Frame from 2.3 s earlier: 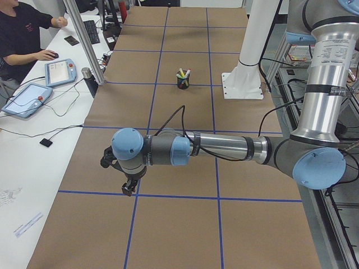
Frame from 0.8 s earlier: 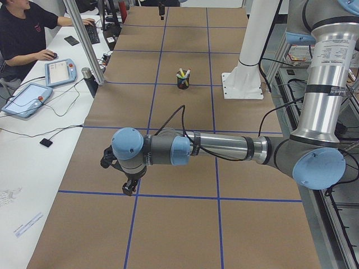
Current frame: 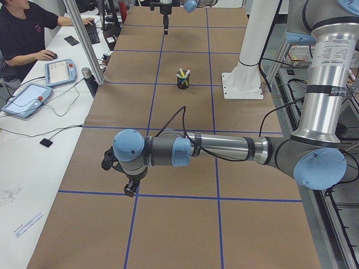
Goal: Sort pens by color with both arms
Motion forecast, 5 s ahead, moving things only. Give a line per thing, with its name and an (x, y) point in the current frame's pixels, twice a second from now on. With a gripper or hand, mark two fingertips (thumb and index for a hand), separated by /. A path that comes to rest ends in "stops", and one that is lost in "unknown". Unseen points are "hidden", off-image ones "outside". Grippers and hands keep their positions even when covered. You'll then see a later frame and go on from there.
robot's right gripper: (166, 35)/(166, 32) (171, 46)/(172, 44) (173, 54)/(176, 52) (173, 59)/(178, 55) (180, 64)/(183, 57) (185, 67)/(188, 59) (183, 71)/(187, 62) (183, 73)/(189, 64) (183, 75)/(190, 67) (180, 76)/(188, 69) (179, 76)/(188, 70)

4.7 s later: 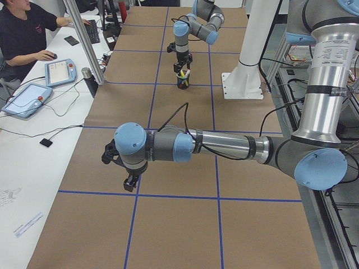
hand on the left: (53, 59)/(57, 56) (53, 59)/(57, 56) (53, 59)/(57, 56) (52, 59)/(56, 56) (52, 59)/(56, 56) (53, 59)/(56, 56) (53, 59)/(57, 57) (53, 59)/(57, 57) (53, 59)/(57, 56) (53, 59)/(57, 56) (46, 51)/(51, 48)
hand on the right: (83, 24)/(91, 24) (83, 24)/(91, 24) (83, 24)/(90, 24) (83, 24)/(91, 24) (81, 24)/(89, 23) (79, 24)/(87, 22) (77, 24)/(85, 22) (77, 24)/(85, 21) (75, 24)/(82, 22) (73, 24)/(79, 23) (65, 27)/(70, 27)
robot's right gripper: (180, 76)/(188, 69) (180, 77)/(189, 71) (182, 80)/(190, 75) (183, 80)/(190, 76) stops

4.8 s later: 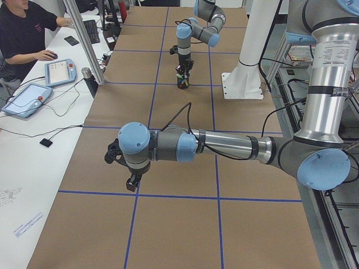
blue marker pen: (183, 80) (183, 80) (183, 80) (183, 78) (183, 75) (182, 71) (172, 65) (162, 60) (155, 65) (155, 69) (155, 72)
black smartphone: (72, 40) (72, 40) (72, 40) (70, 41) (65, 43) (61, 44) stops
hand on the left: (53, 59)/(57, 56) (35, 37)/(41, 35) (18, 14)/(24, 14) (22, 16)/(28, 16) (40, 30)/(45, 28) (54, 41)/(60, 39) (55, 44)/(60, 43) (56, 46)/(61, 47) (56, 45)/(61, 46) (56, 44)/(62, 45) (57, 44)/(63, 44)
hand on the right: (71, 24)/(77, 23) (56, 31)/(60, 33) (41, 38)/(44, 43) (43, 45)/(44, 49) (50, 41)/(54, 43) (54, 38)/(60, 39) (49, 40)/(51, 43) (43, 42)/(43, 47) stops
robot's right gripper: (184, 78)/(187, 76) (184, 79)/(187, 77) (185, 78)/(187, 77) (185, 77)/(187, 76) (187, 71)/(189, 70) (186, 67)/(188, 66) (174, 57)/(176, 57) (167, 57)/(169, 56) (163, 64)/(164, 63) (159, 66)/(159, 65) (159, 67)/(160, 65)

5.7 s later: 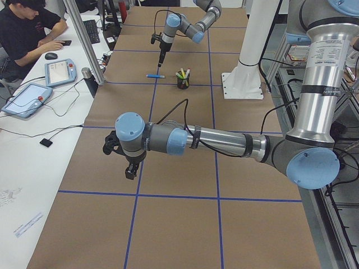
robot's left gripper: (134, 175)/(142, 155) (130, 158)/(137, 140) (138, 130)/(142, 113) (148, 99)/(149, 84) (160, 80)/(155, 67) (172, 74)/(163, 65) (181, 72)/(172, 65) (184, 73)/(178, 66) (184, 72)/(178, 66) (185, 72)/(180, 66) (188, 72)/(183, 66)
robot's right gripper: (159, 66)/(161, 60) (160, 55)/(159, 49) (160, 42)/(157, 37) (160, 34)/(158, 29) (160, 30)/(158, 26) (161, 30)/(160, 25) stops

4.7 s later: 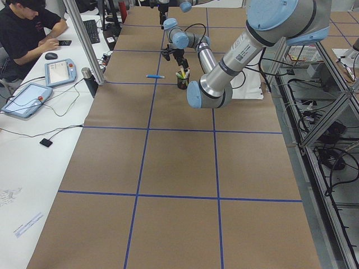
hand on the left: (56, 42)/(59, 42) (55, 42)/(58, 42) (55, 42)/(58, 42) (54, 43)/(57, 43) (55, 43)/(59, 43) (56, 43)/(62, 44) (57, 44)/(63, 44) (57, 44)/(63, 44) (57, 44)/(63, 43) (45, 36)/(48, 34) (30, 26)/(30, 23)
robot's left gripper: (186, 72)/(181, 66) (189, 72)/(183, 67) (188, 73)/(183, 68) (189, 71)/(185, 66) (190, 74)/(186, 68) (193, 74)/(189, 69) (192, 74)/(190, 70) stops

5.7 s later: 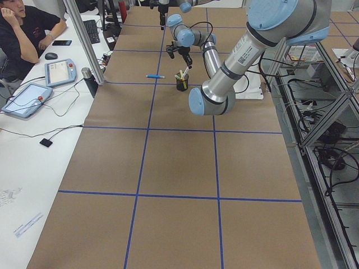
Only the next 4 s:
white marker with red cap: (184, 75) (184, 67) (167, 66) (148, 66) (148, 71) (150, 76) (152, 81) stops
hand on the left: (10, 12)/(7, 9) (11, 12)/(7, 9) (11, 13)/(7, 9) (11, 13)/(7, 9) (25, 22)/(25, 19) (41, 31)/(44, 30) (57, 41)/(64, 41) (60, 43)/(67, 43) (60, 42)/(67, 42)
robot's left gripper: (190, 68)/(190, 67) (191, 61)/(190, 60) (176, 59)/(175, 57) (155, 64)/(155, 62) (146, 70)/(147, 68) (152, 75)/(152, 73) (154, 76)/(155, 74) (151, 74)/(153, 67) (152, 79)/(154, 71)
robot's right gripper: (163, 30)/(162, 25) (163, 30)/(162, 25) (163, 30)/(162, 25) (163, 30)/(162, 25) (162, 30)/(162, 25) (162, 30)/(162, 25) (162, 30)/(162, 25) (158, 32)/(158, 27) (157, 36)/(155, 32)

